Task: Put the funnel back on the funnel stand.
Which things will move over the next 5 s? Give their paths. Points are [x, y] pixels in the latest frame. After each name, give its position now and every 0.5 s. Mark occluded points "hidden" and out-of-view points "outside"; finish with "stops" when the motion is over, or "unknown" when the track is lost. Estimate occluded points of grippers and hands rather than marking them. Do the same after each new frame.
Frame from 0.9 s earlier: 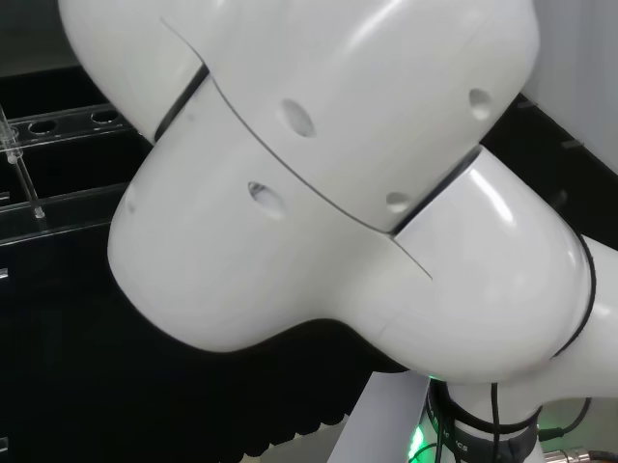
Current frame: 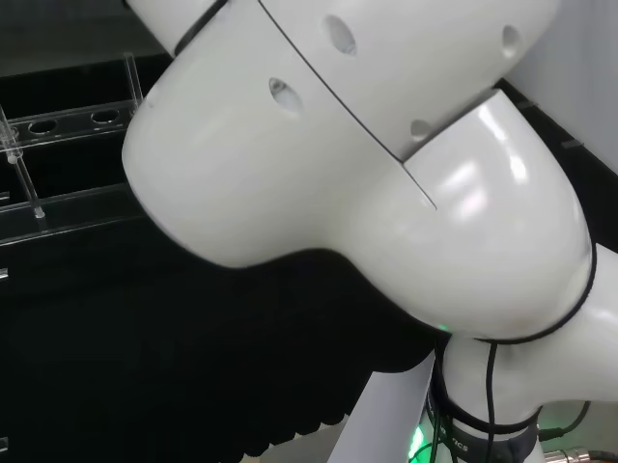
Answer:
robot's hand: [233, 59] [216, 45] [204, 43] [186, 44] [174, 48] [167, 55] [165, 61] [170, 70] [172, 78] [167, 78] [162, 68]

